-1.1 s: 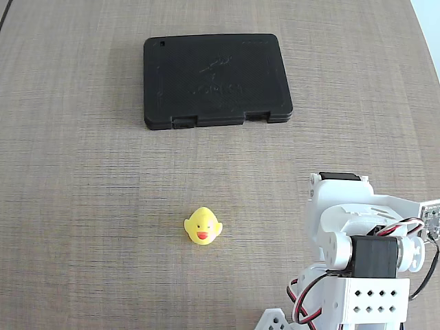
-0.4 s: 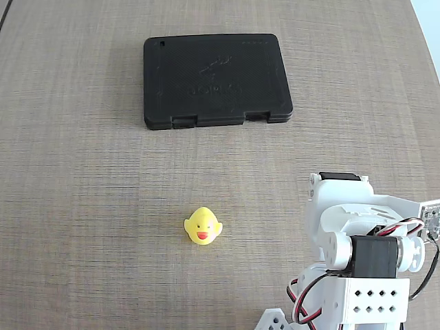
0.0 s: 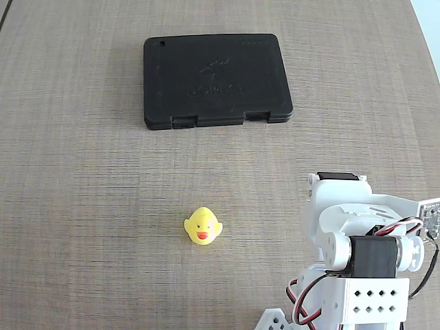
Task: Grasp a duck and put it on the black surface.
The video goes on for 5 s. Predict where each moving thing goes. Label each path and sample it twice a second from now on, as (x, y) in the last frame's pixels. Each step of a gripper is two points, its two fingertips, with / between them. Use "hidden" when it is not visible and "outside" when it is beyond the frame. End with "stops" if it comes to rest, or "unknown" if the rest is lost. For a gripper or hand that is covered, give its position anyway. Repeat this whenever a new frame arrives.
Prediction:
yellow rubber duck: (203, 225) (203, 225) (203, 225) (203, 225) (203, 225) (203, 225) (203, 225) (204, 222) (206, 216) (209, 203) (220, 139)
gripper: (316, 193)/(316, 192) (316, 193)/(316, 192) (325, 150)/(325, 150) (259, 119)/(256, 108) (236, 197)/(219, 171) (210, 234)/(187, 214) (207, 239)/(182, 221) (206, 244)/(182, 226) (209, 227)/(199, 219) (209, 225)/(200, 218) (226, 140)/(219, 129)

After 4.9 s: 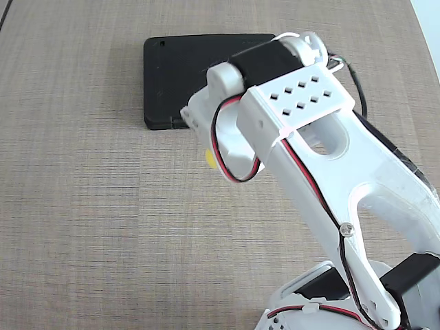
yellow rubber duck: (221, 154) (214, 91) (204, 70) (217, 63) (211, 57) stops
gripper: (223, 167)/(215, 156) (217, 101)/(210, 91) (213, 78)/(208, 68) (221, 78)/(217, 69) (229, 76)/(217, 49) (283, 41)/(277, 21) (358, 94)/(358, 93) (342, 161)/(342, 161) (342, 180)/(342, 180) (334, 197)/(334, 197) (334, 197)/(334, 197)

